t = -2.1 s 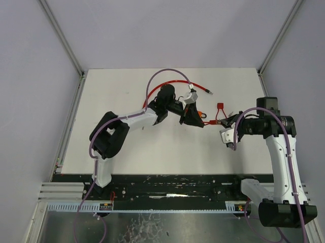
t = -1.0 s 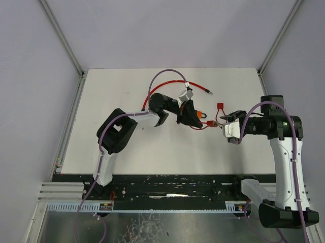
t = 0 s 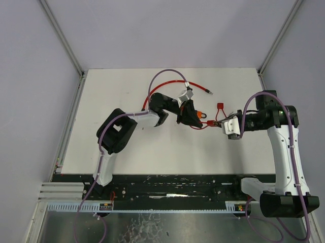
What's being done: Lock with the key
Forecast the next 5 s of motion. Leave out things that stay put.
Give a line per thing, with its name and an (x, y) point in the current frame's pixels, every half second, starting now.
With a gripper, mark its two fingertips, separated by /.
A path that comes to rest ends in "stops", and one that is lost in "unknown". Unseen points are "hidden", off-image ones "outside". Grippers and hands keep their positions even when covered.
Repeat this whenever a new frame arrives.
small silver keys: (218, 124) (217, 124) (215, 125) (214, 129) (215, 132) (215, 132) (214, 130) stops
robot's left gripper: (203, 125)/(203, 125) (203, 125)/(203, 125) (201, 126)/(201, 126) (201, 128)/(201, 128) (202, 132)/(202, 132) (202, 125)/(202, 125) (201, 127)/(201, 127) stops
robot's right gripper: (217, 126)/(216, 124) (218, 127)/(217, 122) (218, 135)/(221, 121) (214, 130)/(217, 121) (214, 126)/(216, 121) (214, 132)/(217, 123) (217, 132)/(218, 126) (214, 131)/(215, 126) stops

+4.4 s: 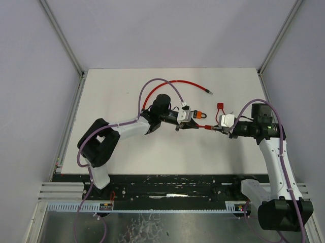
red cable padlock: (200, 127) (202, 127) (204, 127) (199, 123) (194, 119) (192, 121) (190, 126) (189, 131) (189, 135) stops
small silver keys: (214, 130) (216, 129) (217, 128) (213, 124) (209, 120) (208, 120) (207, 124) (205, 131) (204, 139) stops
robot's left gripper: (201, 128)/(201, 128) (200, 129)/(200, 129) (204, 127)/(204, 127) (198, 119)/(198, 119) (193, 120)/(193, 120) (191, 123)/(191, 123) (191, 129)/(191, 129) (192, 133)/(192, 133) (191, 136)/(191, 136) (188, 138)/(188, 138) (188, 138)/(188, 138)
robot's right gripper: (214, 130)/(214, 127) (213, 129)/(213, 129) (220, 128)/(220, 128) (222, 127)/(222, 127) (211, 135)/(215, 117) (207, 128)/(209, 109) (201, 132)/(202, 118) (198, 132)/(198, 129) (205, 135)/(208, 119) (209, 147)/(209, 131) (204, 143)/(204, 134)

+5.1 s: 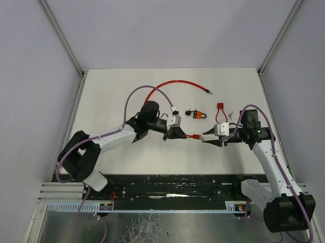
red cable padlock: (188, 136) (188, 136) (188, 136) (191, 134) (192, 133) (192, 133) (192, 130) (192, 127) (192, 129) (191, 132) (191, 134)
small silver keys: (202, 139) (203, 138) (203, 138) (206, 135) (207, 133) (209, 131) (209, 128) (210, 126) (208, 129) (206, 132) (206, 133)
robot's left gripper: (188, 138)/(188, 138) (188, 138)/(188, 138) (188, 138)/(188, 138) (189, 136)/(189, 136) (190, 133)/(190, 133) (193, 135)/(193, 135) (192, 129)/(192, 129) (195, 129)/(195, 129) (196, 131)/(195, 134) (196, 131)/(195, 139) (198, 134)/(197, 140)
robot's right gripper: (203, 142)/(203, 135) (202, 138)/(202, 138) (202, 138)/(202, 137) (205, 134)/(205, 134) (203, 135)/(203, 135) (208, 130)/(208, 130) (205, 132)/(205, 132) (208, 125)/(208, 125) (204, 130)/(204, 130) stops

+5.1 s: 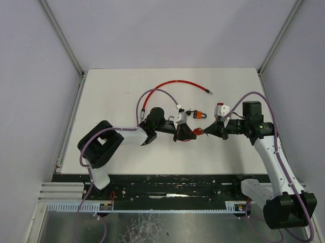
robot's left gripper: (198, 137)/(198, 137) (194, 141)/(194, 141) (198, 140)/(198, 140) (192, 137)/(192, 137) (195, 140)/(195, 140) stops
robot's right gripper: (204, 131)/(204, 131) (202, 140)/(202, 140) (210, 135)/(210, 135) (210, 135)/(211, 133) (204, 140)/(204, 131) (203, 139)/(203, 135) (203, 140)/(203, 134) (203, 141)/(202, 137) stops

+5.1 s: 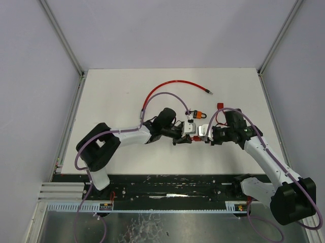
red cable padlock: (189, 139) (189, 141) (185, 141) (188, 136) (190, 133) (188, 135) (189, 133) (184, 131) (180, 124) (190, 128) (190, 127)
small silver keys: (204, 139) hidden (200, 139) (202, 137) (203, 136) (202, 137) (204, 135) (204, 136) (215, 128) (229, 134) (235, 135)
robot's left gripper: (194, 143)/(194, 143) (194, 145)/(194, 145) (192, 144)/(192, 144) (189, 138)/(189, 138) (194, 138)/(194, 138) (192, 135)/(192, 135) (194, 134)/(194, 134) (189, 130)/(189, 130) (182, 126)/(182, 126) (193, 130)/(193, 130) (193, 128)/(193, 128)
robot's right gripper: (202, 141)/(201, 138) (203, 139)/(203, 139) (200, 138)/(200, 138) (198, 138)/(198, 138) (203, 136)/(203, 136) (202, 138)/(202, 138) (205, 136)/(205, 136) (204, 136)/(204, 136) (215, 128)/(215, 128) (229, 131)/(229, 131) (237, 131)/(238, 131)

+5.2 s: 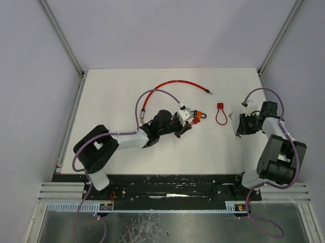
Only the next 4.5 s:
red cable padlock: (189, 126) (189, 126) (208, 134) (219, 136) (229, 139) (227, 141) stops
robot's left gripper: (193, 127)/(193, 127) (192, 127)/(192, 127) (214, 134)/(214, 134) (226, 135)/(227, 135) (232, 138)/(237, 140) (222, 129)/(229, 135) (196, 109)/(206, 118) (180, 101)/(189, 105) (194, 105)/(196, 106) (196, 115)/(200, 116)
robot's right gripper: (237, 132)/(240, 131) (238, 122)/(242, 121) (233, 117)/(240, 115) (241, 113)/(249, 112) (241, 113)/(250, 112) (242, 113)/(250, 113) (240, 114)/(249, 112) (235, 115)/(243, 113) stops

